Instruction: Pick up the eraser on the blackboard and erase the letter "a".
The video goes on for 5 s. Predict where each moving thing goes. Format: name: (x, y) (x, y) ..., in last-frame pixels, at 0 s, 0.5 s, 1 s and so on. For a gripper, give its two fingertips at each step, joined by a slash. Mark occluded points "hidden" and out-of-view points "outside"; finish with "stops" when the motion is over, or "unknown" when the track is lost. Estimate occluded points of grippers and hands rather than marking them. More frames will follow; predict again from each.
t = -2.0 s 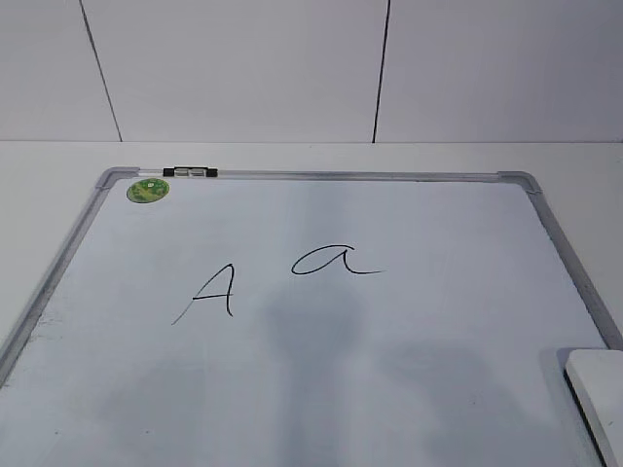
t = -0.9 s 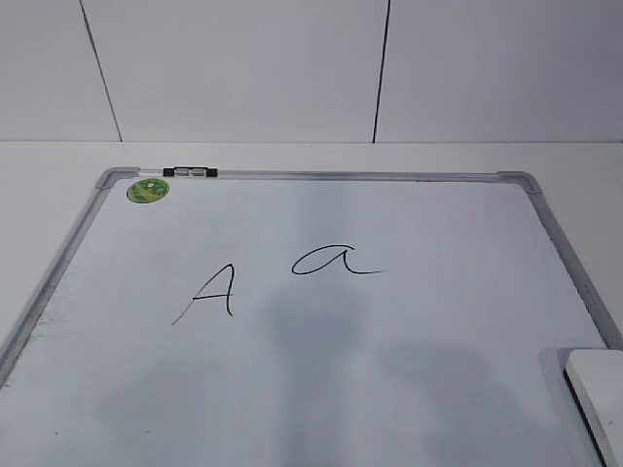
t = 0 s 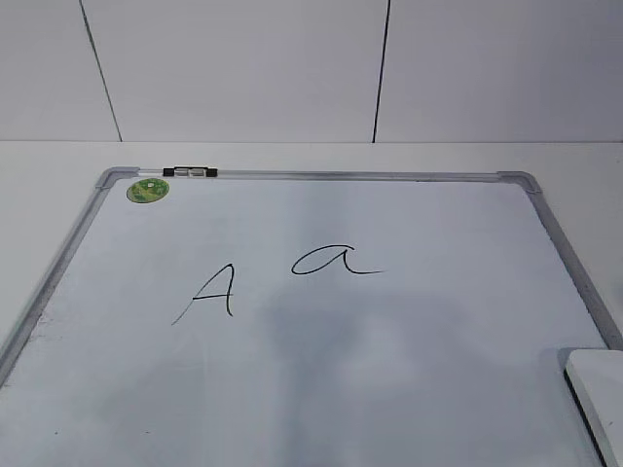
right gripper: outside outside outside outside outside outside outside (621, 431)/(621, 427) (617, 426)/(621, 423) (607, 430)/(621, 427) (593, 435)/(621, 431)

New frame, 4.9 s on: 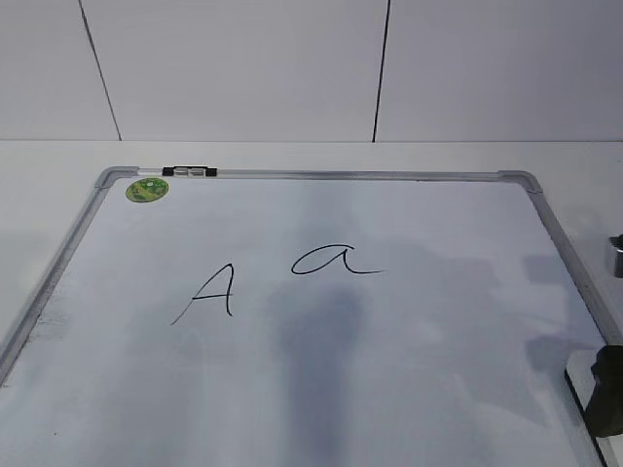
white whiteboard eraser: (621, 418) (621, 418) (621, 418) (621, 418) (616, 405) (600, 372) (584, 338) (554, 308) (501, 277) (476, 262) (474, 262)
left gripper: outside outside outside outside outside outside outside outside (32, 263)/(9, 264) (51, 272)/(24, 274) (53, 279)/(32, 280)
right gripper: (595, 435)/(621, 431) (589, 437)/(621, 432) (586, 439)/(621, 433) (587, 441)/(621, 433) (580, 425)/(621, 416) (562, 387)/(621, 375) (543, 349)/(621, 333) (512, 314)/(598, 296) (463, 283)/(541, 263) (440, 268)/(513, 246) (438, 268)/(510, 246)

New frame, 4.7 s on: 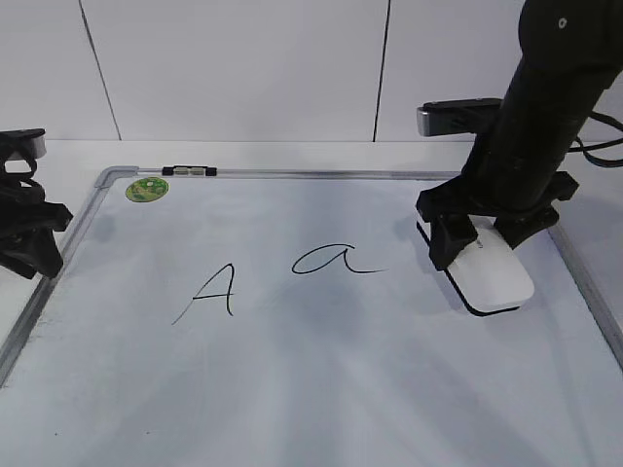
white whiteboard eraser: (475, 263) (473, 261) (471, 260) (432, 257) (382, 257) (377, 253) (380, 248) (380, 246) (421, 257) (509, 279) (539, 290)
right gripper: (439, 269)/(511, 247) (437, 267)/(509, 246) (435, 265)/(507, 244) (400, 265)/(465, 241) (355, 268)/(410, 240) (350, 264)/(404, 236) (353, 258)/(407, 231) (353, 255)/(407, 229) (390, 266)/(451, 240) (472, 288)/(546, 261) (500, 298)/(577, 279)

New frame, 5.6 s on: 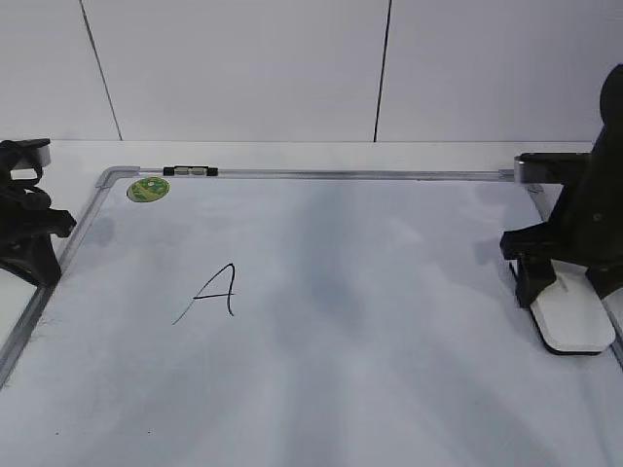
left gripper: (53, 285)/(39, 286) (53, 285)/(39, 286) (53, 285)/(39, 286) (53, 285)/(39, 286) (53, 285)/(39, 286) (53, 285)/(39, 286) (53, 285)/(39, 286) (53, 285)/(39, 286) (53, 285)/(39, 286) (57, 262)/(27, 263) (27, 186)/(9, 187)
right gripper: (524, 306)/(602, 298) (528, 303)/(606, 296) (531, 301)/(608, 295) (528, 298)/(607, 293) (526, 295)/(605, 292) (526, 295)/(605, 291) (528, 296)/(605, 292) (526, 291)/(607, 288) (540, 265)/(619, 264) (550, 248)/(621, 248) (591, 191)/(621, 191)

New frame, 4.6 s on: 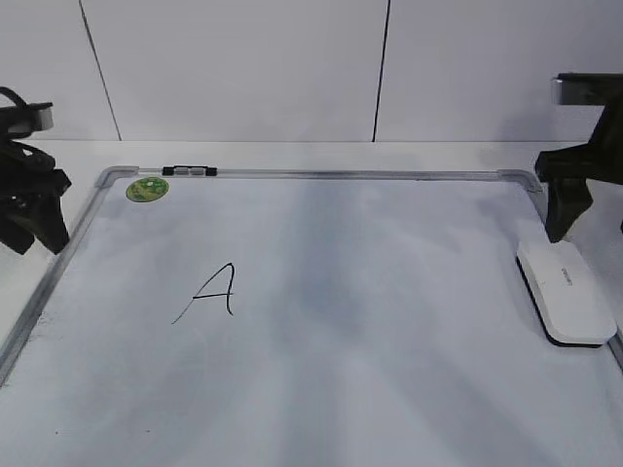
left gripper: (58, 253)/(22, 254) (15, 160)/(4, 161) outside outside outside outside outside outside outside outside outside
right gripper: (553, 241)/(621, 241) (606, 172)/(621, 172) outside outside outside outside outside outside outside outside outside

